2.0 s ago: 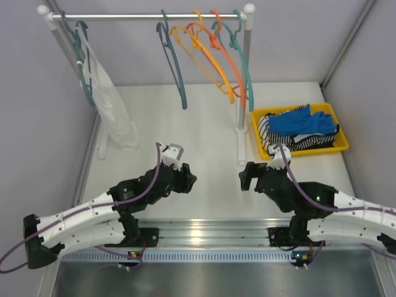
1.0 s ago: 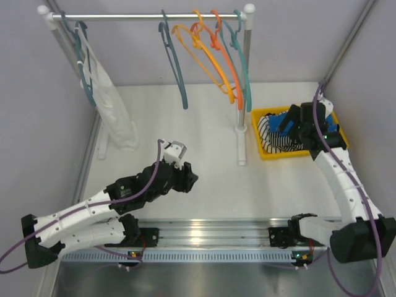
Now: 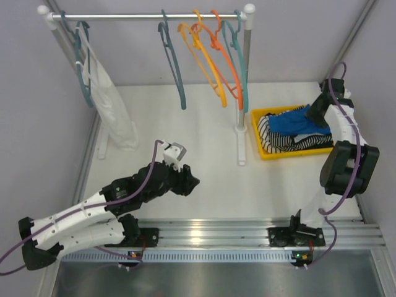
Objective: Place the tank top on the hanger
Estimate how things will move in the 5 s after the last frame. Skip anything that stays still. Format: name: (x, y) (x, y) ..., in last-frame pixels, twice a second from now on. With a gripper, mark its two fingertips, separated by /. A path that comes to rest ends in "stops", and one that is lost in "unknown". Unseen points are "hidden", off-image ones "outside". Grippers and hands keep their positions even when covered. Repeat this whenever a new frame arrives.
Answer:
blue tank top: (302, 123) (312, 107) (317, 105) (247, 169) (231, 193) (232, 192) (232, 192) (232, 193) (231, 194) (228, 190) (224, 166)
robot's left gripper: (188, 175)/(198, 180) (187, 175)/(197, 180) (182, 163)/(192, 167) (177, 159)/(188, 163) (175, 173)/(189, 174) (197, 191)/(209, 193) (208, 195)/(216, 196) (208, 199)/(213, 199) (212, 198)/(212, 198) (204, 176)/(204, 176) (182, 134)/(182, 134)
robot's right gripper: (308, 120)/(317, 125) (314, 101)/(314, 101) (334, 55)/(334, 56) (273, 110)/(274, 110) (212, 193)/(213, 193) (215, 208)/(224, 206) (239, 192)/(251, 193) (250, 165)/(260, 167) (238, 165)/(246, 166) (249, 149)/(249, 149) (263, 117)/(263, 117)

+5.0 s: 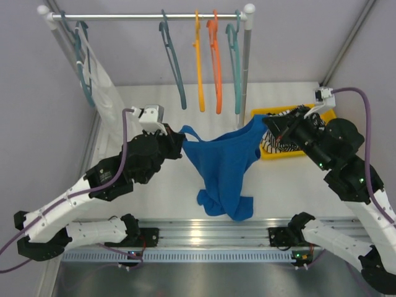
blue tank top: (224, 166) (222, 152) (220, 182) (220, 187) stops
robot's left gripper: (182, 134)/(182, 134) (173, 121)/(173, 121) (189, 185)/(189, 185) (190, 195)/(197, 196) (180, 174)/(189, 174) (148, 100)/(168, 97) (142, 39)/(166, 34) (164, 54)/(181, 54) (164, 62)/(178, 63) (156, 66)/(167, 67) (157, 66)/(165, 67)
robot's right gripper: (263, 117)/(263, 117) (261, 94)/(261, 94) (242, 173)/(242, 173) (236, 199)/(240, 199) (239, 196)/(249, 196) stops

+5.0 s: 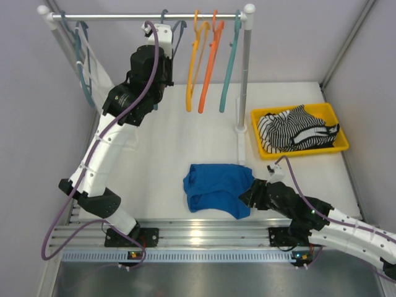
slate blue plastic hanger: (166, 58) (166, 57) (162, 53) (155, 56) (153, 89) (162, 133) (180, 166) (185, 177) (188, 179) (192, 185) (198, 191)
robot's left gripper: (158, 67)/(165, 67) (161, 69)/(165, 69) (158, 64)/(161, 64) (152, 67)/(155, 67) (144, 96)/(146, 97) (152, 150)/(154, 151) (162, 174)/(163, 175) (166, 181)/(167, 182) (169, 181)/(170, 182) (174, 186)/(175, 188) (180, 194)/(181, 195)
robot's right gripper: (239, 197)/(250, 198) (240, 197)/(250, 198) (240, 198)/(250, 199) (240, 198)/(250, 199) (243, 198)/(253, 198) (242, 197)/(251, 196) (237, 206)/(245, 204) (238, 208)/(247, 206) (243, 206)/(244, 206) (249, 198)/(249, 198) (249, 196)/(249, 196)

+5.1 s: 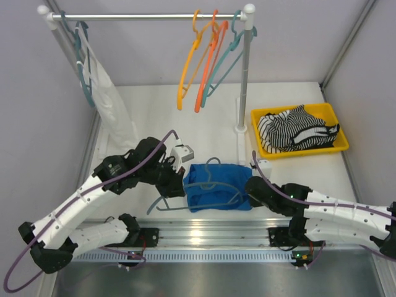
slate blue plastic hanger: (199, 192) (209, 192) (222, 189) (231, 189) (232, 191) (232, 191) (233, 190) (234, 189) (235, 191) stops
robot's left gripper: (183, 193)/(184, 194) (192, 193)/(193, 194) (206, 192)/(207, 193) (217, 192)/(217, 193) (218, 193)/(219, 195) (219, 194)/(220, 195) (218, 189)/(220, 191) (205, 176)/(212, 180) (189, 184)/(195, 185) (188, 193)/(195, 195) (190, 201)/(197, 204)
robot's right gripper: (249, 195)/(249, 195) (247, 189)/(247, 189) (246, 182)/(246, 182) (249, 178)/(250, 178) (239, 175)/(249, 173) (236, 177)/(239, 176) (240, 175)/(240, 175) (241, 175)/(242, 174) (244, 176)/(244, 176) stops

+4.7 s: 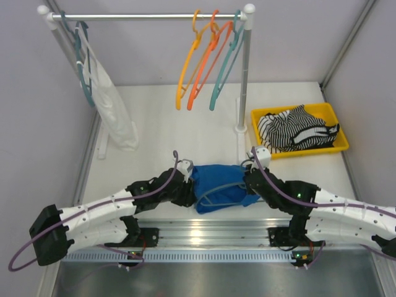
slate blue plastic hanger: (236, 191) (237, 192) (237, 192) (237, 190) (236, 185) (231, 183) (224, 181) (222, 181) (224, 181) stops
robot's left gripper: (189, 197)/(196, 200) (192, 202)/(199, 206) (195, 201)/(200, 204) (194, 201)/(195, 201) (199, 193)/(199, 194) (206, 179)/(207, 179) (200, 174)/(206, 177) (192, 171)/(202, 176) (190, 168)/(201, 185) (201, 172)/(208, 190) (208, 179)/(211, 190)
robot's right gripper: (245, 177)/(245, 176) (245, 178)/(246, 178) (245, 178)/(246, 178) (248, 176)/(249, 176) (248, 173)/(249, 173) (238, 168)/(239, 168) (229, 169)/(230, 168) stops

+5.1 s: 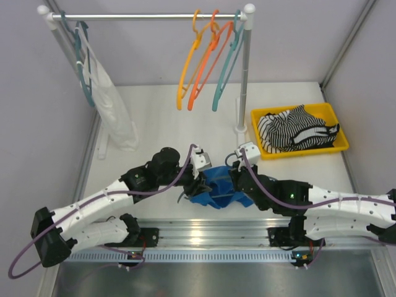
blue tank top: (224, 187) (223, 187) (224, 187) (226, 185) (226, 185) (226, 185) (225, 184) (219, 184) (210, 182) (193, 175) (182, 157)
slate blue plastic hanger: (226, 183) (229, 183) (227, 177) (223, 173) (219, 170) (216, 169) (213, 167) (204, 163) (186, 160) (164, 150) (154, 125)
robot's left gripper: (209, 182)/(212, 189) (212, 186)/(213, 188) (209, 183)/(210, 185) (204, 178)/(205, 180) (202, 178)/(203, 181) (199, 178)/(200, 180) (194, 173)/(195, 175) (185, 169)/(187, 172) (167, 167)/(169, 169) (142, 155)/(144, 156) (141, 126)/(144, 127)
robot's right gripper: (230, 169)/(231, 169) (231, 169)/(232, 169) (226, 165)/(237, 161) (238, 167)/(248, 164) (235, 169)/(246, 165) (238, 166)/(238, 165) (246, 156)/(246, 156) (240, 152)/(250, 148) (237, 146)/(249, 141) (231, 141)/(244, 135) (223, 136)/(236, 129)

